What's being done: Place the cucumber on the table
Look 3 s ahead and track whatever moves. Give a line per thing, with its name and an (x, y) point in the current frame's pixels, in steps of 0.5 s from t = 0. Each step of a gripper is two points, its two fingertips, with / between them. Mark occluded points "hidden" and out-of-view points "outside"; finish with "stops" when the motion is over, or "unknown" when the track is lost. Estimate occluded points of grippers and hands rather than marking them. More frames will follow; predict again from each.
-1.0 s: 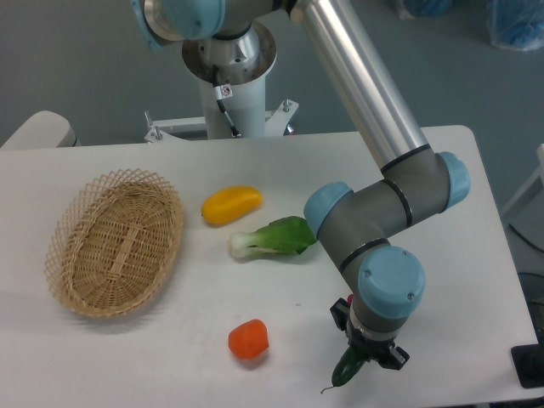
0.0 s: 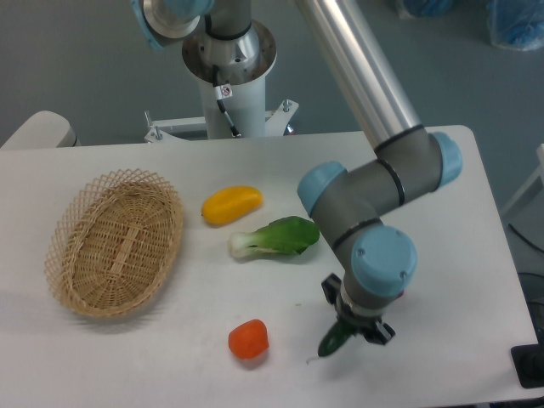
dark green cucumber: (349, 326) (328, 295) (304, 288) (286, 292) (273, 277) (269, 268) (269, 268)
gripper: (355, 330)/(348, 324) (332, 296)/(327, 289) (284, 290)/(281, 281) (277, 297)/(271, 282) (289, 312)/(273, 270) (303, 323)/(278, 283) (361, 346)/(329, 305)

